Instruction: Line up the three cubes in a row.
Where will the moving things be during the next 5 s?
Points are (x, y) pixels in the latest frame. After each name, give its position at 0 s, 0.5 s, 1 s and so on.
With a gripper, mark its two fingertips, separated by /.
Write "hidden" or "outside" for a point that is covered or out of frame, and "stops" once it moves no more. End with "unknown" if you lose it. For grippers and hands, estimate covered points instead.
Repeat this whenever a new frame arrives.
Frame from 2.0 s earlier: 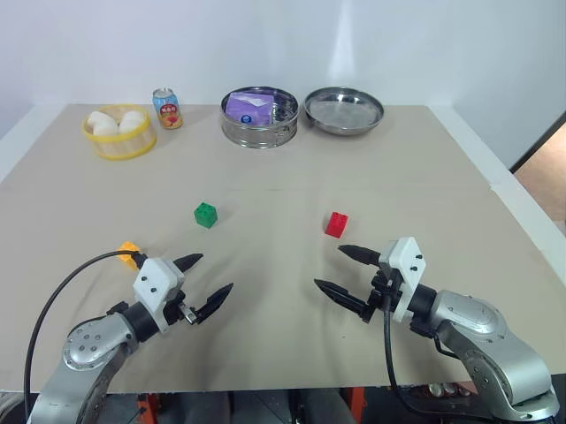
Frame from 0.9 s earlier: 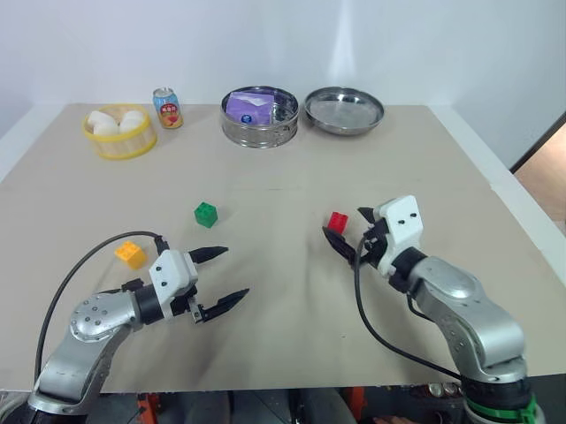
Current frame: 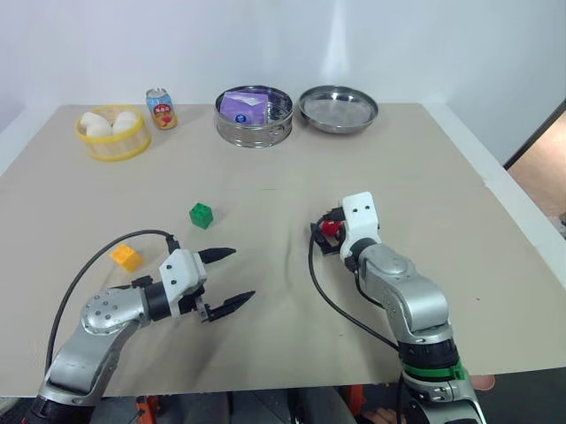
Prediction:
red cube: (331, 225) (331, 223) (333, 219) (322, 223) (303, 239) (279, 258) (272, 267) (268, 291) stops
left gripper: (236, 250)/(256, 291) (233, 255)/(253, 296) (233, 256)/(252, 296) (233, 254)/(250, 294) (231, 261)/(248, 302) (230, 269)/(246, 312) (232, 277)/(248, 322) (225, 280)/(241, 324) (223, 278)/(240, 323) (214, 270)/(234, 311) (177, 236)/(208, 260)
right gripper: (345, 208)/(310, 223) (343, 214)/(314, 221) (345, 213)/(322, 218) (332, 215)/(310, 225) (305, 230)/(291, 246) (271, 247)/(268, 271) (259, 259)/(264, 283) (256, 284)/(264, 307) (256, 279)/(268, 313) (253, 262)/(266, 304) (244, 224)/(242, 271)

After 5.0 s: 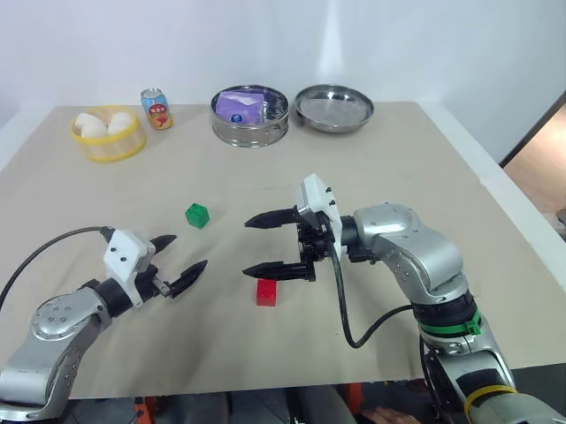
green cube: (197, 216) (197, 216) (197, 216) (195, 215) (197, 242) (204, 286) (210, 289) stops
left gripper: (177, 236)/(208, 260) (162, 203)/(197, 220) (179, 208)/(210, 221) (183, 204)/(208, 212) (193, 232)/(210, 245) (211, 273)/(216, 298) (218, 277)/(222, 301) (225, 280)/(227, 304) (225, 280)/(226, 304) (225, 274)/(222, 309) (158, 225)/(176, 261)
right gripper: (244, 224)/(242, 271) (244, 209)/(237, 255) (252, 202)/(239, 240) (255, 195)/(239, 233) (262, 198)/(247, 236) (268, 207)/(258, 248) (262, 219)/(258, 264) (256, 231)/(257, 280) (256, 237)/(259, 288) stops

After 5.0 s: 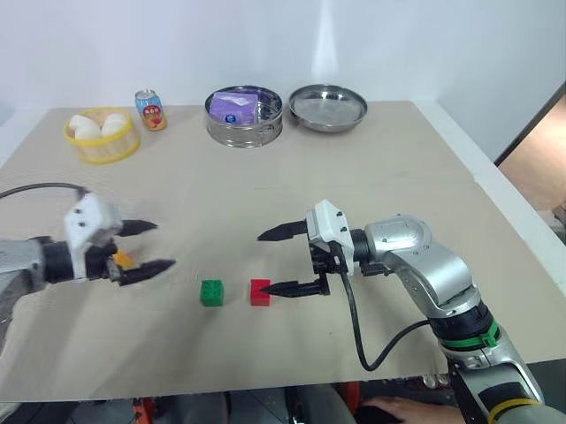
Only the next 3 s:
yellow cube: (119, 260) (118, 258) (116, 257) (137, 274) (153, 289) (164, 296) (166, 298)
left gripper: (158, 225)/(176, 261) (132, 234)/(161, 256) (112, 243)/(149, 255) (148, 263)/(163, 279) (172, 282)/(174, 302) (183, 291)/(181, 311) (187, 292)/(183, 313)

